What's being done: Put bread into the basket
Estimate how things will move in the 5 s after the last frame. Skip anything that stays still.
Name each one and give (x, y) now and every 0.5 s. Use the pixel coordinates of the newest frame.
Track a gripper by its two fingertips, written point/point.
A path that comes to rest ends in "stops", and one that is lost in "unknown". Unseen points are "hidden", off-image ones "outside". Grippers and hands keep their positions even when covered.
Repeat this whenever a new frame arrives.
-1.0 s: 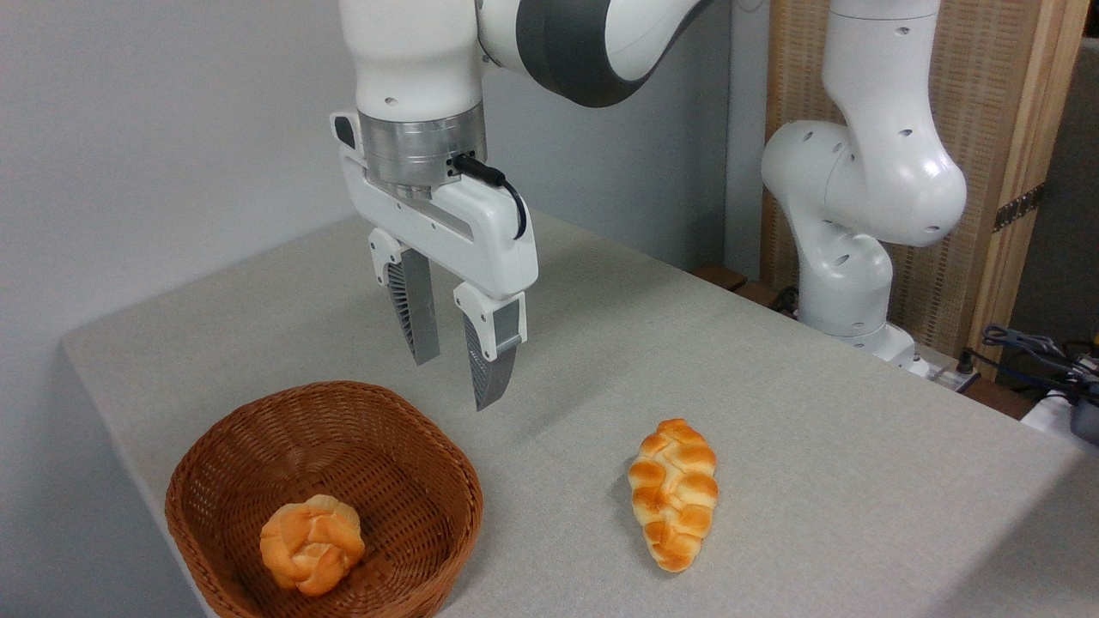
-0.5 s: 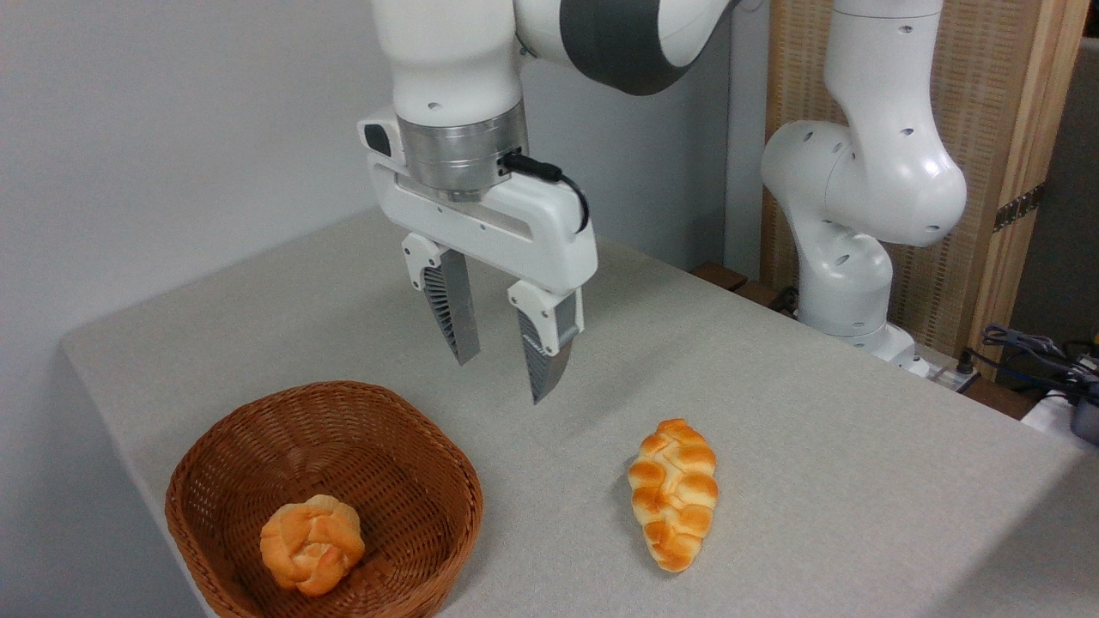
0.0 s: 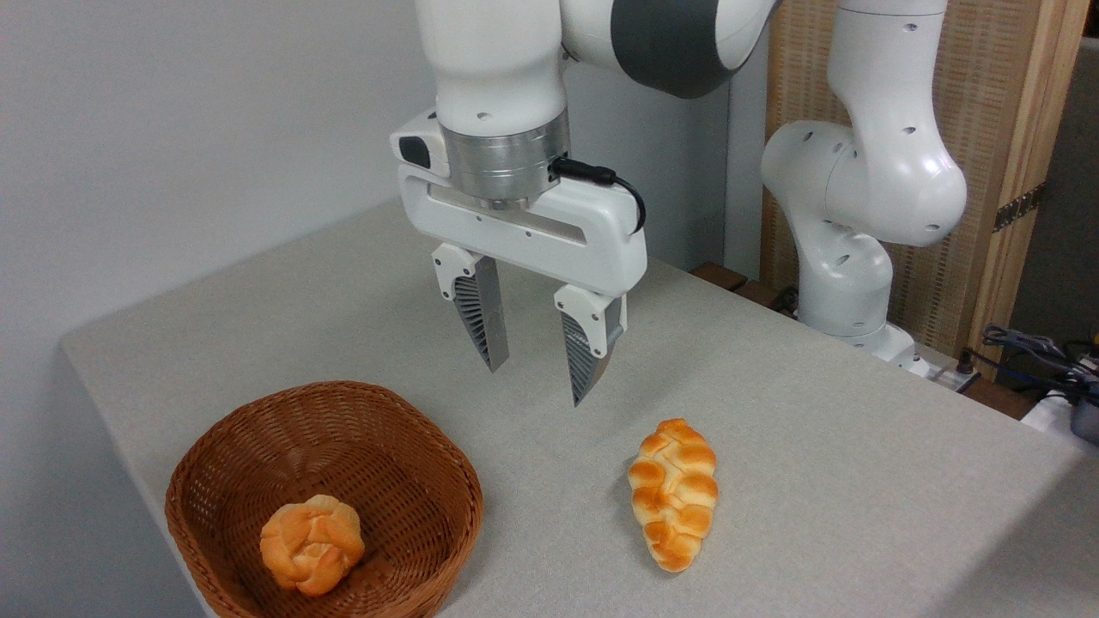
robot gripper: (496, 369)/(577, 405) (512, 371)/(594, 405) (539, 390)/(634, 415) (592, 424)/(689, 441) (610, 451)/(703, 468) (617, 474)/(708, 493) (619, 481)/(709, 503) (621, 483)/(705, 510) (627, 483)/(702, 509) (634, 484)/(699, 508) (645, 487)/(684, 502)

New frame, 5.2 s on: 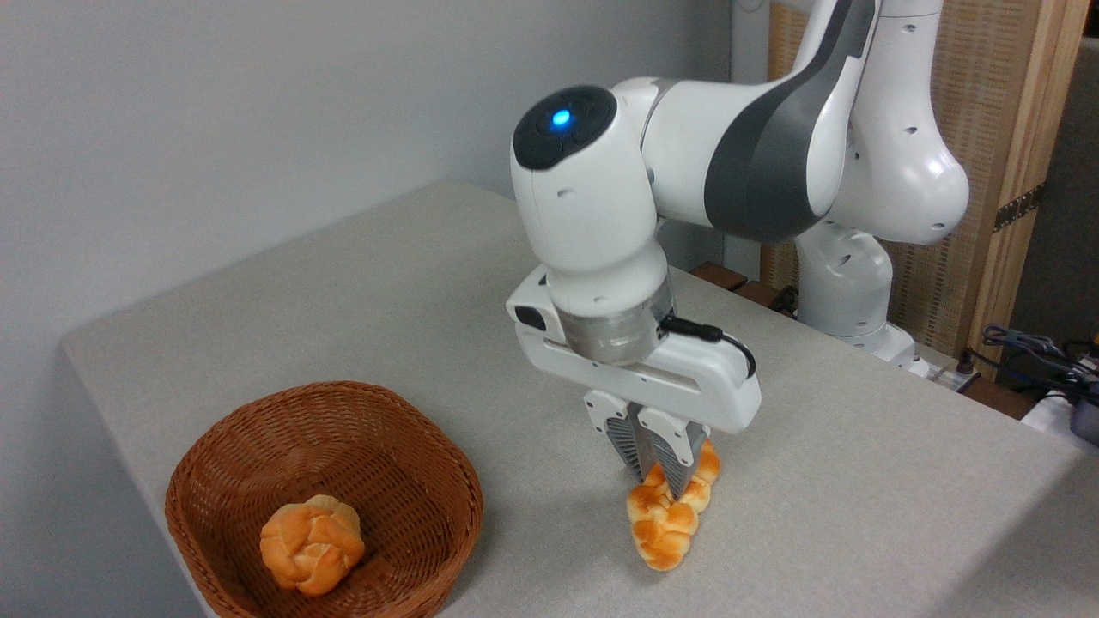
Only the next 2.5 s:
long braided bread: (673, 500) (570, 437) (418, 368) (316, 375) (296, 417) (327, 456)
robot gripper: (649, 488)/(678, 500) (550, 420)/(577, 433) (404, 354)/(426, 367) (309, 362)/(324, 377) (278, 382)/(296, 405) (277, 370)/(307, 409)

